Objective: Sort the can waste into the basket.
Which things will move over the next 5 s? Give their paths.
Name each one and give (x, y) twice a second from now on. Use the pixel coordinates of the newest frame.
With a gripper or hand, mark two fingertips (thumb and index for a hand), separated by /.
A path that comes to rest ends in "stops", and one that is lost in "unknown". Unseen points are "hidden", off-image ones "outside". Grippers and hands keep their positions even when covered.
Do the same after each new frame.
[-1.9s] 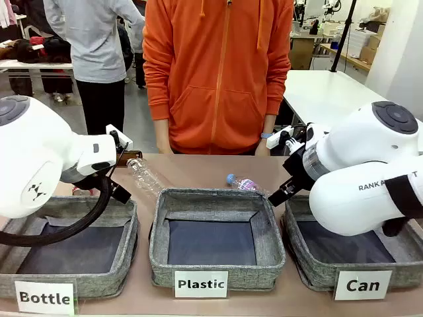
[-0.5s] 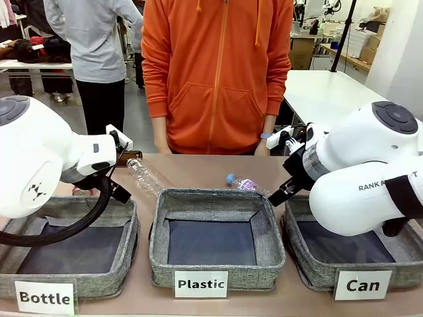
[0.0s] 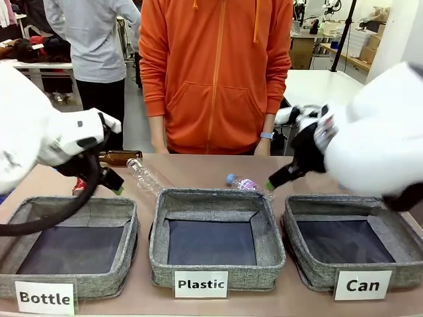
small plastic bottle with blue cap: (251, 188) (251, 188) (251, 188) (251, 188) (250, 188) (245, 188) (241, 189) (229, 205) (204, 245) (191, 256) (192, 256)
hand on the left: (167, 155)/(162, 164) (167, 154)/(161, 163) (166, 154)/(160, 163) (165, 154)/(159, 162) (165, 154)/(160, 162) (166, 154)/(161, 162) (166, 153)/(161, 162) (170, 153)/(165, 162) (178, 154)/(173, 162) (189, 155)/(183, 163) (177, 154)/(171, 164)
hand on the right: (254, 157)/(259, 165) (254, 155)/(259, 163) (251, 152)/(255, 158) (240, 152)/(245, 161) (236, 184)/(265, 196) (239, 182)/(249, 193) (241, 179)/(234, 191) (246, 174)/(228, 189) (257, 166)/(235, 187) (241, 136)/(233, 142) (261, 156)/(266, 164)
robot's left gripper: (120, 192)/(94, 180) (57, 142)/(45, 154) outside outside outside (9, 143)/outside (63, 144)/(31, 152) (64, 145)/(32, 153) (88, 155)/(61, 159) (91, 179)/(64, 183) (95, 187)/(69, 191)
robot's right gripper: (294, 176)/(269, 186) (367, 143)/(356, 126) outside outside stops

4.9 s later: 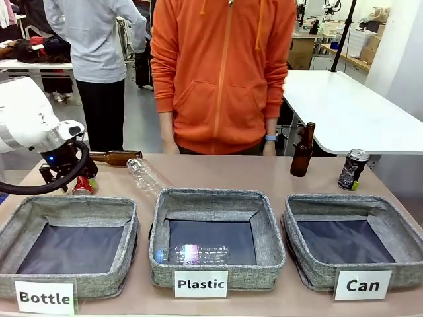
crushed red can: (84, 180) (84, 180) (82, 180) (72, 162) (50, 151) (22, 153) (7, 153) (13, 152) hidden hidden (144, 162)
large clear plastic bottle: (150, 182) (150, 182) (150, 182) (150, 182) (162, 172) (181, 156) (196, 163) (207, 203) (214, 226) (218, 239) (218, 239)
hand on the left: (178, 155)/(172, 164) (171, 154)/(166, 164) (172, 152)/(167, 161) (176, 147)/(168, 155) (182, 139)/(181, 152) (190, 131)/(202, 152) (198, 142)/(208, 164) (209, 182)/(192, 195) (211, 177)/(197, 185) (209, 142)/(217, 147) (190, 147)/(185, 153)
hand on the right: (263, 157)/(268, 164) (254, 156)/(259, 164) (251, 156)/(256, 164) (255, 157)/(259, 164) (259, 156)/(263, 164) (261, 156)/(266, 164) (263, 156)/(268, 163) (265, 156)/(270, 163) (262, 156)/(267, 163) (257, 156)/(262, 164) (249, 155)/(254, 163)
robot's left gripper: (94, 187)/(68, 191) (89, 190)/(81, 191) (87, 188)/(86, 188) (88, 177)/(81, 178) (44, 148)/(37, 151) (5, 168)/(1, 170) (30, 165)/(26, 167) (73, 163)/(70, 163) outside outside (152, 178)/(150, 174)

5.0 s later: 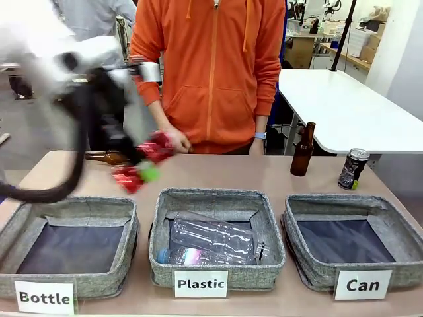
crushed red can: (144, 162) (297, 168) (338, 219) (331, 205) (340, 252) (351, 254) (360, 256) stops
brown glass bottle: (303, 151) (303, 151) (303, 151) (303, 151) (303, 151) (303, 151) (301, 150) (292, 146) (276, 138) (235, 120) (204, 133)
hand on the left: (190, 147)/(185, 153) (159, 153)/(153, 160) outside outside outside outside (174, 154)/(168, 162) (176, 154)/(170, 162) (180, 152)/(175, 160) (205, 127)/(208, 139) (202, 122)/(194, 143)
hand on the right: (249, 155)/(254, 163) (247, 155)/(252, 162) outside outside outside outside (295, 127)/(285, 134) (299, 137)/(283, 137) (291, 140)/(273, 136) (240, 121)/(233, 114) (249, 133)/(238, 135)
robot's left gripper: (152, 178)/(150, 174) (296, 181)/(292, 176) (342, 237)/(337, 229) (335, 222)/(328, 214) (346, 223)/(329, 201) (345, 217)/(324, 194) (274, 156)/(250, 152) (111, 111)/(96, 133) outside outside outside
robot's right gripper: outside outside outside outside outside outside outside outside (400, 201)/(409, 159) stops

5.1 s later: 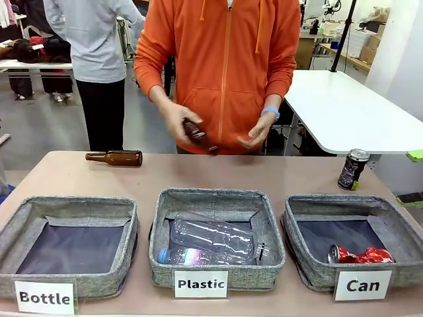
brown glass bottle: (198, 135) (94, 209) (87, 236) (87, 237) (74, 239) (60, 243) (58, 244) (61, 244) stops
brown glass bottle: (116, 158) (116, 158) (116, 158) (116, 158) (116, 158) (116, 158) (116, 158) (116, 158) (116, 158) (121, 159) (121, 174)
hand on the left: (202, 121)/(191, 143) (110, 192)/(81, 205) (99, 222)/(71, 235) (126, 167)/(114, 176) (152, 154)/(145, 162) (161, 153)/(156, 162) (160, 153)/(155, 162) (158, 153)/(149, 158) (144, 145)/(133, 149) (134, 148)/(124, 160) (129, 161)/(120, 179)
hand on the right: (251, 135)/(239, 139) (260, 155)/(266, 160) (254, 152)/(260, 155) (249, 154)/(254, 160) (246, 155)/(251, 162) (247, 156)/(252, 164) (249, 157)/(254, 165) (251, 157)/(256, 165) (256, 157)/(261, 165) stops
robot's left gripper: outside outside outside outside outside outside/(0, 172) (31, 133)/(35, 177) (20, 128)/(28, 173) stops
robot's right gripper: (400, 199)/(409, 157) (400, 198)/(409, 156) outside outside outside (414, 185)/(411, 193) (397, 174)/(391, 183) (391, 171)/(385, 180) (377, 168)/(367, 177) (367, 173)/(356, 182) (359, 170)/(347, 177)

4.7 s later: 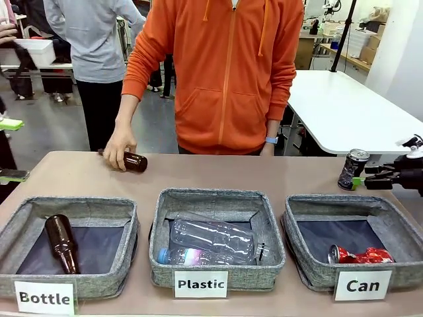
dented black can: (353, 170) (353, 170) (353, 170) (355, 168) (362, 159) (374, 162) (379, 186) (378, 210) (363, 218) (347, 226) (345, 228)
brown glass bottle: (124, 160) (119, 183) (114, 207) (109, 228) (100, 240) stops
hand on the left: (133, 153)/(124, 170) (126, 166)/(117, 184) (120, 180)/(111, 198) (115, 195)/(107, 212) (117, 210)/(110, 226) (135, 184)/(124, 193) (151, 165)/(142, 173) (161, 153)/(156, 162) (159, 153)/(154, 162) (157, 154)/(152, 162) (161, 154)/(157, 163)
hand on the right: (260, 157)/(265, 165) (259, 157)/(264, 165) (258, 157)/(263, 165) (257, 157)/(262, 165) (256, 157)/(261, 165) (255, 157)/(259, 165) (251, 157)/(255, 165) (247, 157)/(251, 166) (247, 157)/(251, 166) (247, 157)/(251, 166) (250, 157)/(255, 166)
robot's left gripper: (21, 128)/(28, 174) (21, 128)/(28, 174) (21, 128)/(28, 174) (21, 128)/(28, 174) (20, 128)/(28, 174) (18, 130)/(25, 175) outside outside (7, 175)/(11, 221) (1, 174)/(6, 220) (1, 174)/(6, 220)
robot's right gripper: (365, 172)/(353, 181) (357, 168)/(345, 175) (344, 168)/(342, 169) (345, 167)/(340, 169) (344, 160)/(344, 160) (352, 162)/(352, 162) (360, 202)/(361, 203) (356, 225)/(356, 226) (349, 232)/(354, 240) (349, 225)/(361, 242) (350, 223)/(370, 239)

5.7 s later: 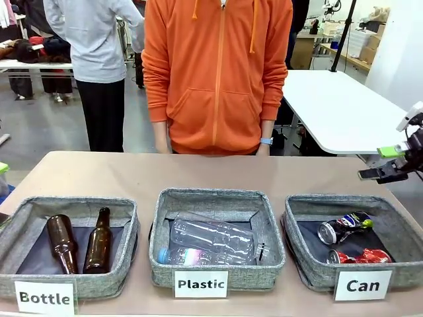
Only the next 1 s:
hand on the left: (170, 155)/(165, 163) (178, 155)/(173, 163) (186, 155)/(180, 163)
hand on the right: (256, 157)/(261, 166) (265, 158)/(269, 167) (270, 158)/(274, 168)

